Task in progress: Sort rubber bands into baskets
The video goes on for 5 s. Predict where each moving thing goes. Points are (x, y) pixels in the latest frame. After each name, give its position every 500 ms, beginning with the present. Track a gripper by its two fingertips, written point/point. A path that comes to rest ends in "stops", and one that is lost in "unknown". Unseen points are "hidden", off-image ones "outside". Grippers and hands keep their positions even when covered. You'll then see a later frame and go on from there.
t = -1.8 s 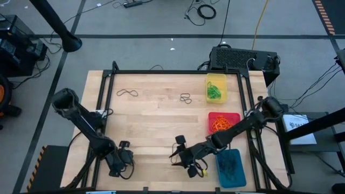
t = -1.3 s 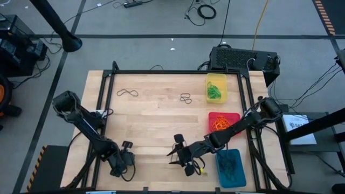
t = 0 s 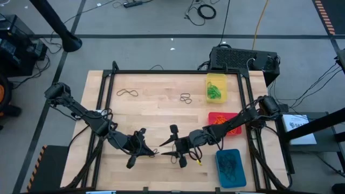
black rubber band: (153, 153) (158, 152) (163, 155) hidden hidden hidden (229, 168) stops
robot's left gripper: (154, 155)/(154, 155) (159, 153)/(159, 153) (159, 150)/(158, 154) (145, 135)/(146, 142) (141, 115)/(143, 121) (139, 104)/(143, 108) (130, 98)/(136, 101) (127, 92)/(131, 96) (128, 90)/(129, 96) (129, 93)/(128, 97) (132, 94)/(132, 94)
robot's right gripper: (161, 153)/(159, 146) (161, 152)/(159, 146) (163, 150)/(163, 150) (211, 163)/(211, 163) (237, 175)/(237, 175) (236, 169)/(239, 166) (203, 146)/(204, 140) (184, 117)/(185, 112) (183, 96)/(184, 92) (187, 88)/(188, 84) (189, 90)/(190, 85)

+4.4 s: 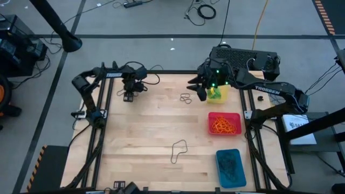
black rubber band: (127, 93) (127, 93) (128, 94) (128, 94) (128, 94) (128, 94) (131, 95) (147, 98) (162, 102) (164, 107) hidden
robot's left gripper: (129, 92)/(128, 97) (129, 93)/(129, 94) (139, 94)/(139, 94) (135, 96)/(136, 100) (137, 99)/(137, 102) (138, 93)/(138, 98) (136, 98)/(136, 100) (139, 97)/(139, 97) (157, 94)/(157, 95) (162, 101)/(162, 101) (162, 102)/(162, 103)
robot's right gripper: (186, 88)/(187, 83) (189, 90)/(190, 85) (183, 91)/(184, 86) (178, 98)/(179, 93) (179, 97)/(180, 92) (180, 93)/(181, 88) (183, 95)/(183, 91) (182, 96)/(182, 92) (167, 95)/(167, 89) (163, 100)/(162, 94) (163, 99)/(163, 99)

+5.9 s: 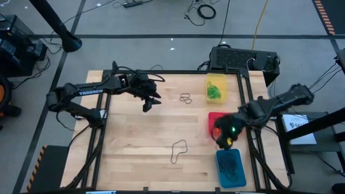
black rubber band: (178, 151) (178, 151) (178, 151) (178, 151) (178, 151) (178, 151) (178, 151) (179, 152) (203, 164) (225, 168) (229, 166)
robot's left gripper: (161, 98)/(161, 103) (165, 97)/(165, 103) (168, 95)/(169, 100) (169, 94)/(170, 99) (159, 110)/(160, 114) (149, 123)/(149, 128) (154, 122)/(154, 128) (154, 121)/(154, 126) (157, 120)/(157, 126) (161, 118)/(161, 123) (161, 116)/(162, 121)
robot's right gripper: (219, 147)/(219, 147) (234, 162)/(234, 162) (242, 164)/(242, 164) (233, 165)/(235, 162) (203, 152)/(201, 146) (188, 156)/(185, 150) (185, 156)/(183, 150) (186, 154)/(186, 154) (207, 169)/(207, 169) (240, 174)/(240, 174) (245, 162)/(245, 162)

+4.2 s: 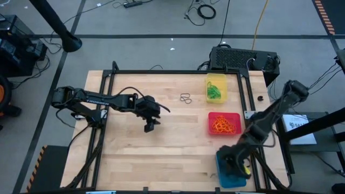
black rubber band: (218, 171) (230, 167) (228, 166) stops
robot's left gripper: (160, 119)/(160, 124) (161, 117)/(161, 123) (162, 115)/(163, 120) (165, 116)/(166, 122) (161, 115)/(161, 120) (157, 113)/(158, 118) (151, 110)/(153, 115) (149, 107)/(152, 112) (149, 107)/(152, 111) (154, 111)/(156, 116) (164, 114)/(165, 119)
robot's right gripper: (224, 176)/(224, 176) (245, 167)/(245, 167) (234, 163)/(234, 163) (231, 164)/(231, 164) (217, 159)/(218, 156) (183, 107)/(184, 105) (178, 96)/(179, 91) (184, 102)/(186, 96) (184, 100)/(184, 100) (209, 112)/(209, 112) (221, 138)/(221, 138)

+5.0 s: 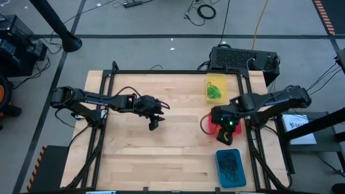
robot's left gripper: (164, 114)/(165, 119) (162, 119)/(163, 124) (160, 127)/(161, 132) (160, 119)/(162, 125) (166, 117)/(166, 123) (165, 103)/(165, 110) (146, 93)/(146, 100) (130, 86)/(131, 92) (135, 93)/(135, 98) (140, 105)/(140, 109) (139, 109)/(139, 113)
robot's right gripper: (221, 138)/(221, 138) (227, 151)/(227, 151) (234, 162)/(234, 162) (229, 170)/(229, 170) (230, 173)/(234, 170) (194, 156)/(197, 153) (188, 113)/(189, 108) (211, 100)/(212, 97) (207, 108)/(207, 107) (206, 113)/(206, 113) (211, 112)/(211, 112)

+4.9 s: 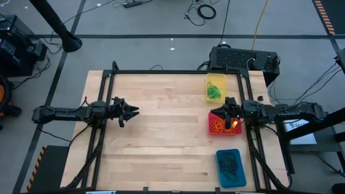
robot's left gripper: (140, 109)/(140, 113) (136, 102)/(138, 105) stops

